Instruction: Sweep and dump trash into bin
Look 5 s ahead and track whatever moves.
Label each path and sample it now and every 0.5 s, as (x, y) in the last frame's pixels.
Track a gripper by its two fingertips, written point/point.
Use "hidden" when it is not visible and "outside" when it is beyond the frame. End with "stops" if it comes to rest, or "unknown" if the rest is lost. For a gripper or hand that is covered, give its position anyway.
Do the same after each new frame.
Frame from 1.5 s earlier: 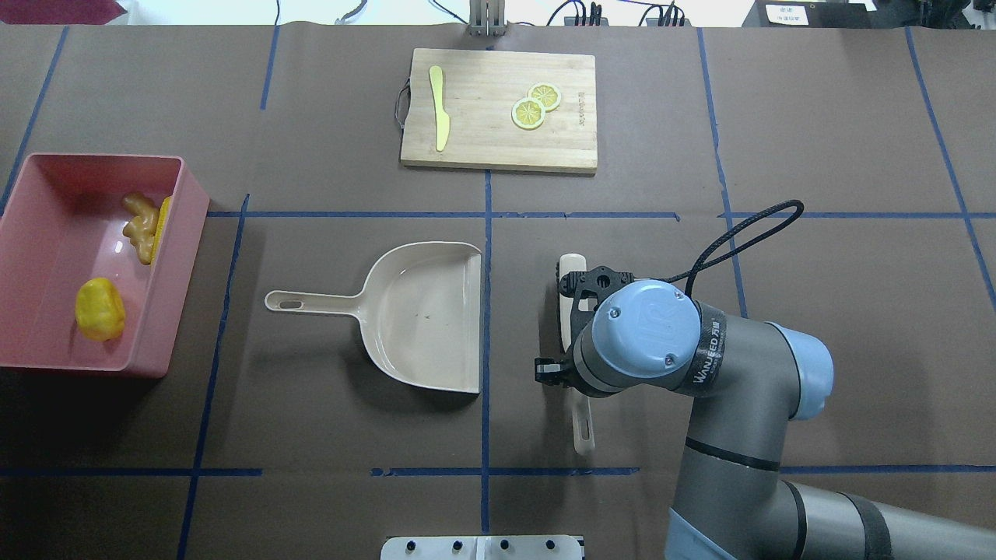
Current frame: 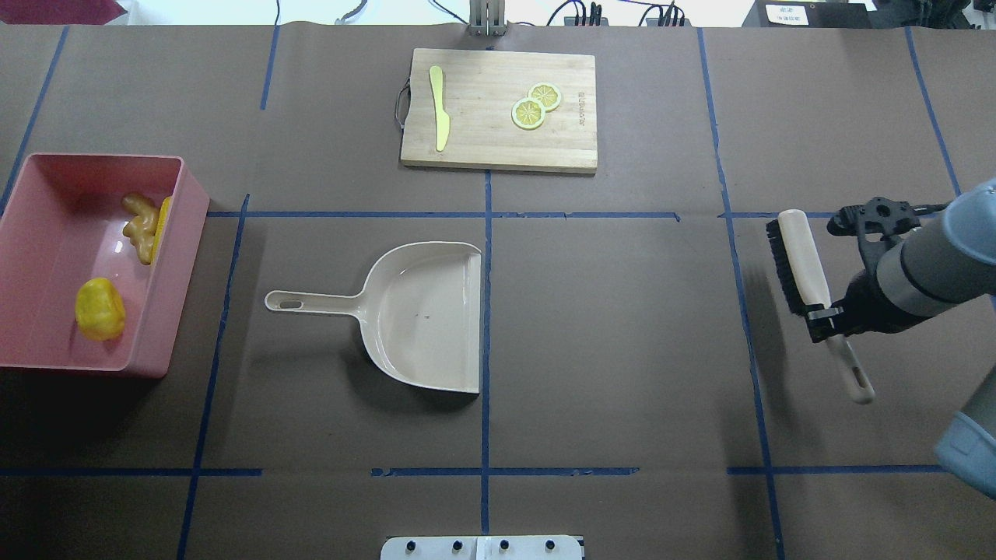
white hand brush with black bristles: (812, 288) (892, 307) (944, 316) (964, 321) stops
robot's right gripper: (812, 336)/(830, 335) (920, 358)/(938, 356) (960, 367)/(977, 366) (978, 372)/(994, 372) (971, 369)/(989, 368) (967, 353)/outside outside outside outside outside outside

